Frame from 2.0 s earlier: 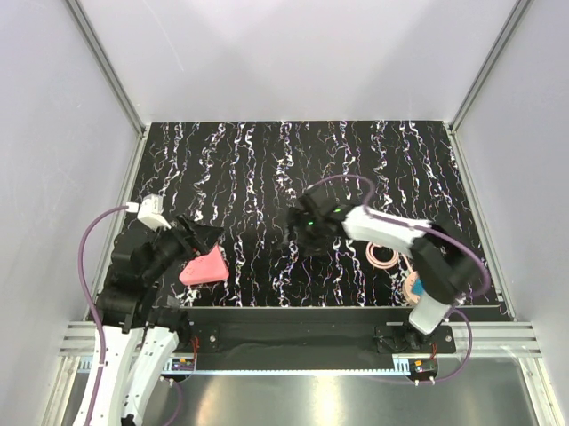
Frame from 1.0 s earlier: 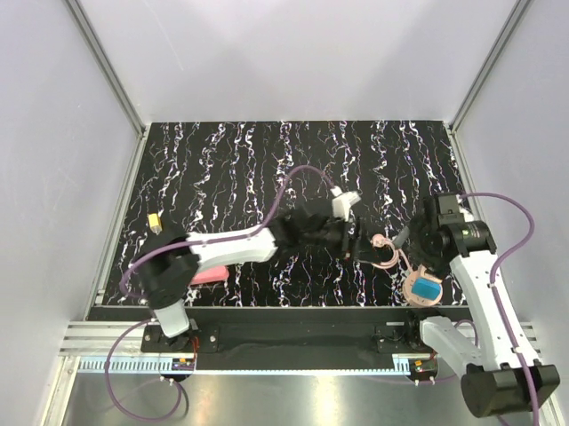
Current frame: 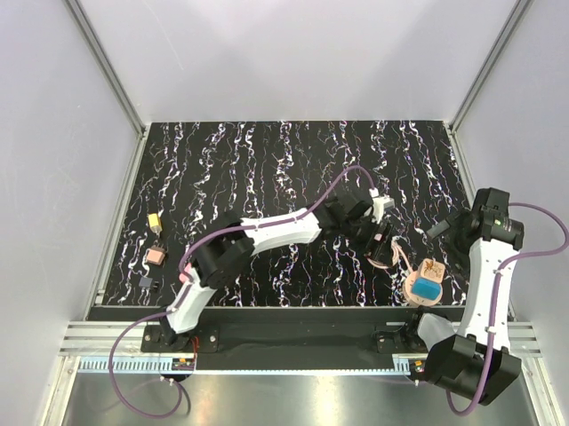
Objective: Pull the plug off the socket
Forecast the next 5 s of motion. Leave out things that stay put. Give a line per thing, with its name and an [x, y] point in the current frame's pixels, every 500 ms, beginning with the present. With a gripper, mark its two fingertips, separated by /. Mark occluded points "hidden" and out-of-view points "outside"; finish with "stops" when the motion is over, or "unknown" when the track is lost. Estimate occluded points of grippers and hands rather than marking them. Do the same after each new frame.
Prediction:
blue plug: [426, 288] [426, 288] [419, 275] [413, 264] stops
round pink socket: [422, 288] [422, 288] [416, 277] [410, 266] stops
beige cube plug: [432, 271] [432, 271] [426, 259] [420, 248] stops
coiled pink cable: [382, 254] [382, 254] [378, 242] [373, 231] stops
robot's left gripper: [375, 256]/[392, 264] [392, 261]/[408, 265] [392, 256]/[407, 258] [384, 237]/[398, 239] [391, 241]/[393, 241] [400, 249]/[401, 249] [400, 255]/[401, 255] stops
robot's right gripper: [431, 243]/[452, 272] [426, 253]/[445, 279] [423, 251]/[442, 278] [420, 246]/[439, 273] [417, 242]/[435, 269] [412, 242]/[432, 264] [406, 249]/[430, 272] [404, 251]/[426, 271] [407, 250]/[427, 269] [408, 255]/[421, 270] [406, 254]/[414, 268]

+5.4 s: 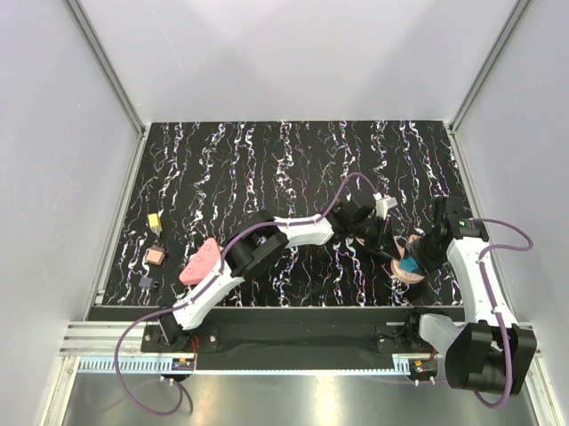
beige cube plug: [418, 247] [418, 247] [418, 247] [418, 247] [418, 247] [417, 246] [415, 244] [412, 242] [411, 240] [410, 238] [410, 234]
robot's right gripper: [406, 259]/[413, 271] [411, 247]/[418, 263] [412, 252]/[416, 267] [414, 256]/[416, 270] [416, 254]/[418, 268] [414, 259]/[415, 271] [413, 260]/[414, 268] [412, 259]/[412, 266] [411, 258]/[411, 263] [410, 255]/[410, 261] [411, 249]/[411, 255]

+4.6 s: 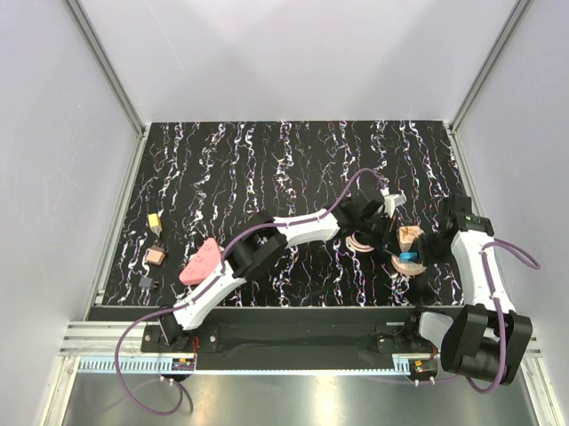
blue plug: [412, 257] [413, 251] [411, 241] [419, 239] [443, 203] [444, 203] [442, 203] [433, 189] stops
round pink socket: [410, 258] [412, 256] [411, 257] [411, 257] [411, 258] [408, 262] [408, 262] [408, 262] [407, 263] [407, 263] [401, 268]
robot's left gripper: [401, 255]/[402, 255] [403, 252]/[403, 252] [404, 255]/[404, 255] [404, 255]/[404, 255] [402, 255]/[402, 255] [398, 258]/[398, 258] [398, 258]/[398, 258] [398, 258]/[398, 258] [397, 258]/[398, 258] [397, 258]/[398, 259] [391, 260]/[393, 261]
robot's right gripper: [410, 254]/[410, 260] [410, 249]/[411, 255] [410, 238]/[410, 245] [420, 235]/[421, 241] [446, 198]/[449, 204] [447, 200]/[450, 204] [443, 199]/[447, 202] [428, 183]/[442, 190] [424, 169]/[451, 184] [421, 191]/[449, 210] [404, 210]/[431, 231]

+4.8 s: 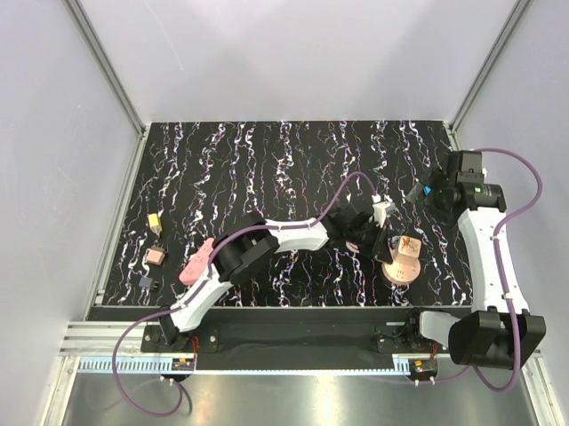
robot's right gripper: [409, 202]/[436, 223] [400, 220]/[429, 238] [393, 229]/[422, 246] [393, 231]/[422, 248] [392, 241]/[420, 259] [393, 245]/[419, 262] [393, 248]/[418, 263] [393, 249]/[417, 263] [396, 247]/[419, 259] stops

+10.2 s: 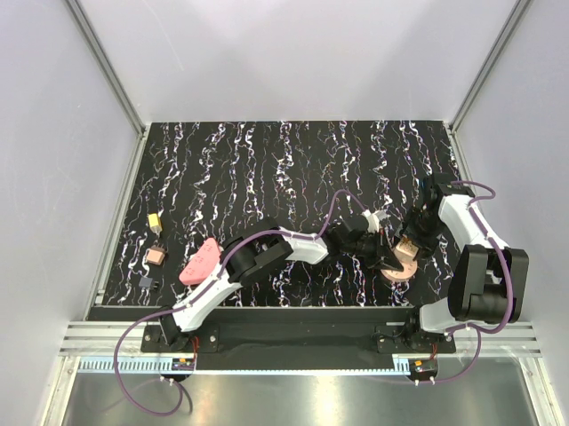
round pink socket: [398, 264] [400, 262] [401, 257] [401, 255] [400, 253] [399, 255] [401, 253] [403, 249] [405, 243] [399, 248] [390, 248]
beige cube plug: [406, 248] [407, 247] [408, 245] [409, 243] [407, 242] [406, 243] [408, 242] [410, 239] [412, 237] [408, 241] [402, 241]
coiled pink cable: hidden hidden [377, 224] [376, 221] [371, 220] [373, 221] [376, 218] [380, 215] [388, 207] [384, 210] [377, 212]
robot's left gripper: [403, 267]/[403, 267] [404, 265]/[404, 265] [405, 263]/[405, 263] [406, 264]/[406, 264] [400, 268]/[400, 268] [402, 260]/[402, 260] [404, 256]/[404, 256] [405, 253]/[405, 253] [395, 257]/[395, 257] [376, 264]/[388, 263] [363, 250]/[374, 253]
robot's right gripper: [395, 248]/[412, 259] [395, 246]/[413, 257] [397, 242]/[414, 253] [397, 241]/[415, 252] [395, 241]/[413, 252] [395, 242]/[412, 253] [397, 239]/[414, 250] [398, 236]/[416, 247] [399, 235]/[417, 247] [394, 240]/[412, 252] [387, 241]/[404, 252]

